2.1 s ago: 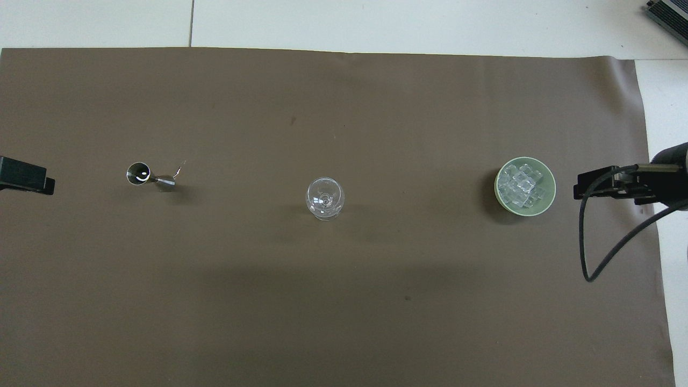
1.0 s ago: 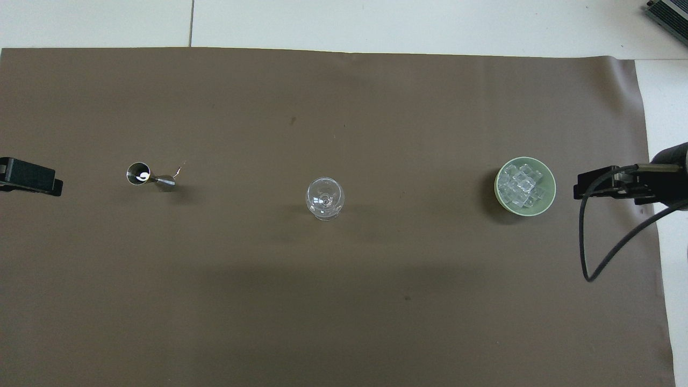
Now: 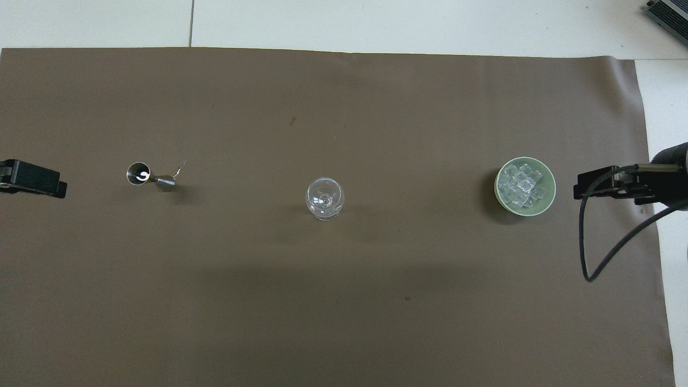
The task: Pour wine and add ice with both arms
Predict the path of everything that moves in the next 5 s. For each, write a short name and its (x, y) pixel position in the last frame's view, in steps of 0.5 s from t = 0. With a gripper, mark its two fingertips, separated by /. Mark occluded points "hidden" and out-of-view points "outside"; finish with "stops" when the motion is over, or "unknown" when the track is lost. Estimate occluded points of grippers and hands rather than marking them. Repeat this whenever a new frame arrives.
robot's left gripper: (64, 189)/(1, 186) (67, 179)/(3, 175) (67, 175)/(3, 172) (74, 170)/(11, 167) (86, 187)/(26, 183) (86, 184)/(26, 181) (79, 166)/(19, 163) (111, 135)/(59, 133) (133, 125)/(87, 125) (135, 118)/(94, 127) (125, 123)/(90, 143)

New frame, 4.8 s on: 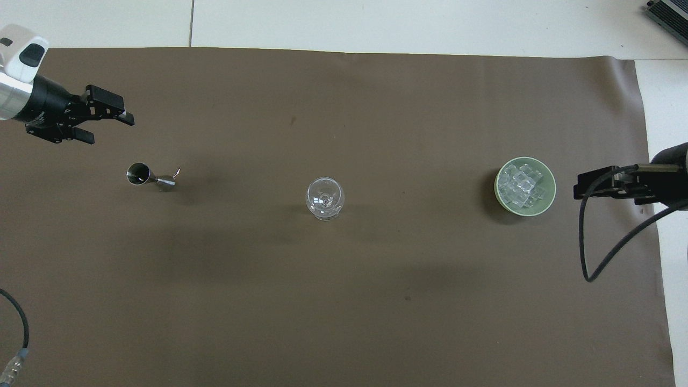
robot's left gripper: (131, 120)/(94, 137) (120, 130)/(90, 156) (114, 131)/(97, 168) (117, 145)/(106, 185) (122, 145)/(117, 186) (119, 149)/(120, 189) (122, 159)/(125, 198) (124, 164)/(132, 202) (140, 164)/(150, 199) (147, 164)/(158, 199) (150, 164)/(162, 199)

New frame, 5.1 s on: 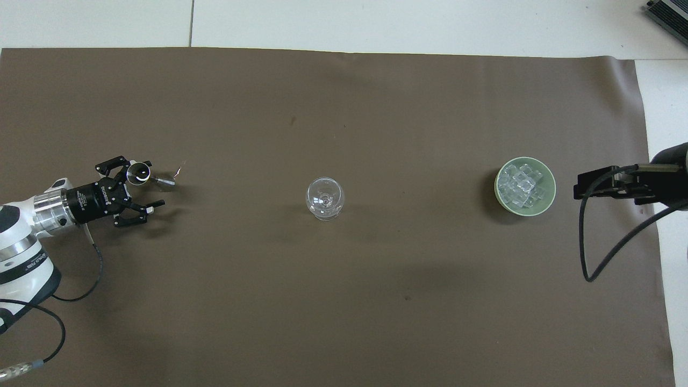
steel jigger: (151, 177) (151, 177) (151, 177) (150, 177) (149, 175) (142, 174) (135, 168) (141, 162) (164, 151) (185, 138) (210, 133)
robot's left gripper: (151, 164)/(163, 199) (153, 163)/(165, 196) (154, 162)/(166, 193) (153, 161)/(165, 186) (156, 164)/(161, 176) (148, 166)/(153, 173) (144, 160)/(148, 168) (156, 154)/(160, 163) (174, 146)/(178, 155) (193, 129)/(197, 138) (218, 126)/(223, 136)

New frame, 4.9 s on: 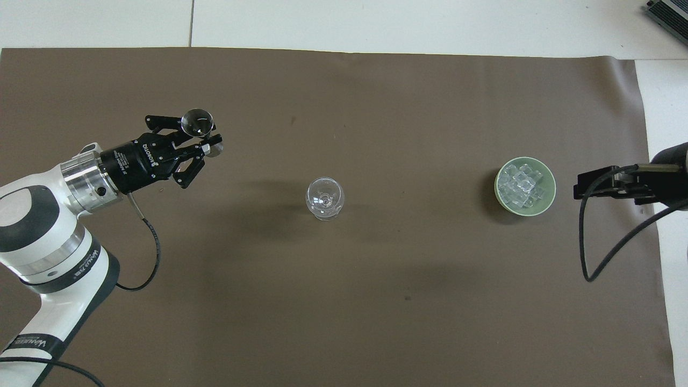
steel jigger: (203, 131) (240, 141) (274, 159) (278, 167) (286, 172) (290, 174) (291, 176) (291, 180) (292, 180) (293, 170) (294, 169)
robot's left gripper: (211, 125)/(216, 135) (245, 134)/(250, 145) (277, 149)/(282, 160) (282, 155)/(286, 166) (288, 157)/(291, 168) (288, 158)/(291, 168) (293, 162)/(294, 172) (293, 166)/(294, 175) (294, 169)/(292, 177) (297, 158)/(295, 166) (299, 154)/(295, 161)

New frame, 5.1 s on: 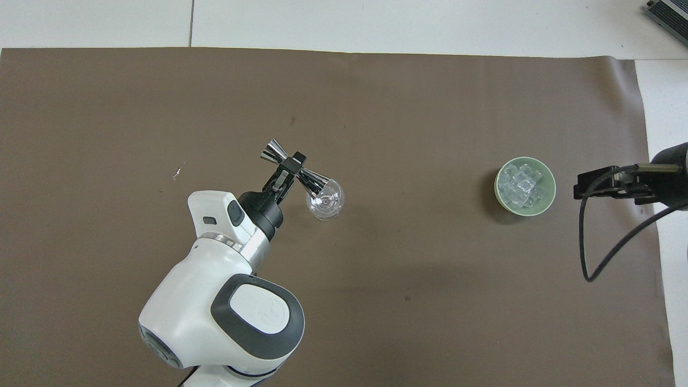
steel jigger: (295, 169) (295, 167) (296, 167) (289, 161) (279, 154) (276, 160) (271, 164) (253, 168) (216, 172) (182, 179) (153, 181)
robot's left gripper: (299, 154)/(295, 161) (303, 154)/(298, 160) (301, 154)/(296, 160) (295, 150)/(290, 157) (280, 139)/(279, 148) (278, 147)/(279, 156) (258, 153)/(260, 163) (235, 156)/(239, 165) (213, 162)/(217, 171) (185, 170)/(189, 179) (159, 178)/(163, 187)
robot's right gripper: (637, 197)/(579, 192) (637, 197)/(579, 192) (637, 197)/(579, 192) (637, 197)/(579, 192) (644, 197)/(586, 191) (662, 198)/(604, 189) (659, 195)/(602, 186) (656, 195)/(599, 187) stops

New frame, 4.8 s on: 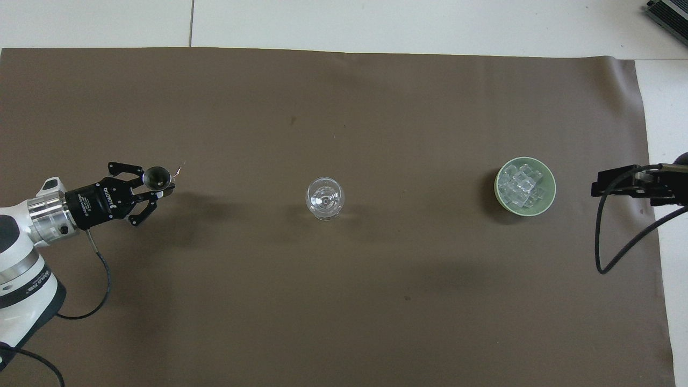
steel jigger: (160, 182) (145, 179) (139, 177) (144, 181) (148, 185) stops
robot's left gripper: (169, 174)/(172, 183) (156, 173)/(160, 182) (147, 168)/(152, 175) (154, 173)/(159, 180) (153, 173)/(161, 184) (146, 168)/(162, 192) (145, 171)/(162, 203) (144, 187)/(156, 224) (129, 185)/(138, 223) (108, 179)/(106, 220) (89, 165)/(74, 205)
robot's right gripper: (653, 198)/(597, 189) (653, 198)/(596, 189) (652, 199)/(595, 190) (652, 199)/(595, 191) (652, 199)/(595, 191) (651, 199)/(595, 191) (652, 199)/(596, 190) (651, 198)/(595, 190) (626, 192)/(573, 185) (611, 192)/(560, 186) (599, 190)/(550, 185)

